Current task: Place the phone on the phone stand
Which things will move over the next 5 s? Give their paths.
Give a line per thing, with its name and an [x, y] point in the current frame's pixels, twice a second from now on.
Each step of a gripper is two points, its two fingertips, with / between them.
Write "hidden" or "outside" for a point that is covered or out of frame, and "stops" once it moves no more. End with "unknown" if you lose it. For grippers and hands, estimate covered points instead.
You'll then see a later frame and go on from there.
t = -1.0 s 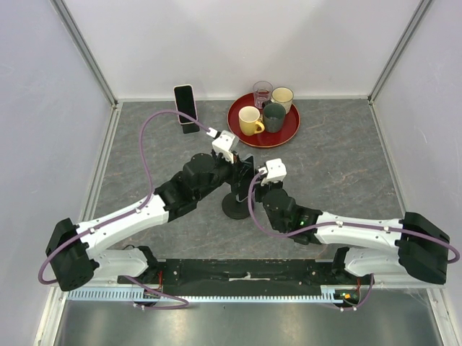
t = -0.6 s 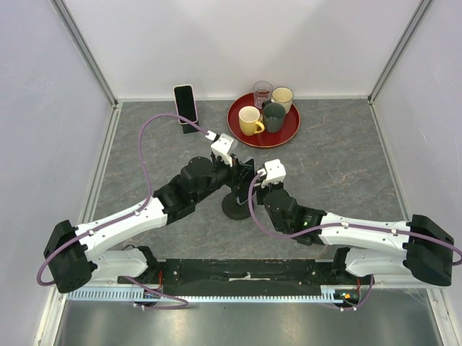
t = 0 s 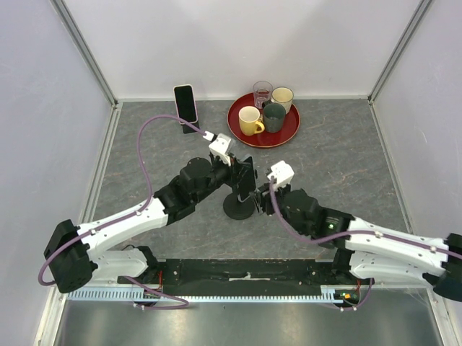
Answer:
dark smartphone: [245, 180] [242, 180] [239, 181] [239, 182] [238, 182] [235, 182] stops
black round-base phone stand: [240, 197] [237, 195] [235, 193] [235, 193] [234, 193] [232, 193] stops
robot's left gripper: [247, 163]/[248, 163] [242, 160]/[243, 161] [221, 168]/[239, 176] [208, 177]/[227, 185] [221, 173]/[239, 182] [228, 171]/[228, 172] [216, 168]/[230, 182] [211, 184]/[230, 184] [219, 189]/[244, 183] [219, 183]/[245, 173] [221, 181]/[246, 168]
robot's right gripper: [251, 191]/[264, 183] [250, 197]/[266, 186] [253, 196]/[269, 185] [245, 199]/[265, 183] [246, 192]/[262, 177] [249, 197]/[263, 180] [249, 200]/[263, 184] [253, 200]/[267, 184] [257, 197]/[273, 182] [260, 198]/[276, 183] [261, 200]/[277, 185]

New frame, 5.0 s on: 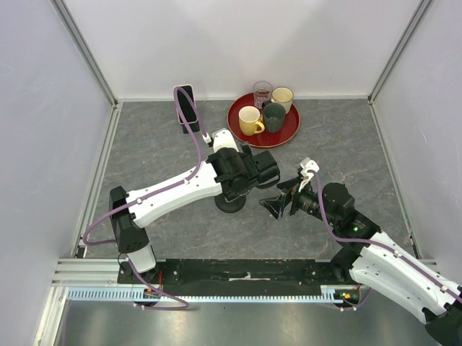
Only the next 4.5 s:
dark smartphone: [232, 183] [232, 183] [230, 182] [217, 169] [206, 132] [211, 105] [213, 99] [209, 96] stops
black round-base phone stand: [230, 193] [230, 193] [229, 193] [220, 185] [207, 152] [213, 122] [214, 116] stops
robot's left gripper: [221, 181]/[246, 168] [218, 177]/[240, 167] [215, 173]/[236, 164] [198, 153]/[220, 151] [193, 117]/[215, 116] [199, 90]/[219, 87] [199, 85]/[218, 81] [199, 80]/[220, 75] [190, 92]/[212, 82] [194, 157]/[212, 151]
robot's right gripper: [261, 200]/[277, 185] [261, 200]/[277, 185] [261, 200]/[277, 186] [261, 201]/[278, 187] [261, 202]/[278, 189] [262, 201]/[279, 189] [262, 201]/[280, 189] [261, 201]/[279, 190] [265, 198]/[284, 191] [278, 192]/[300, 191]

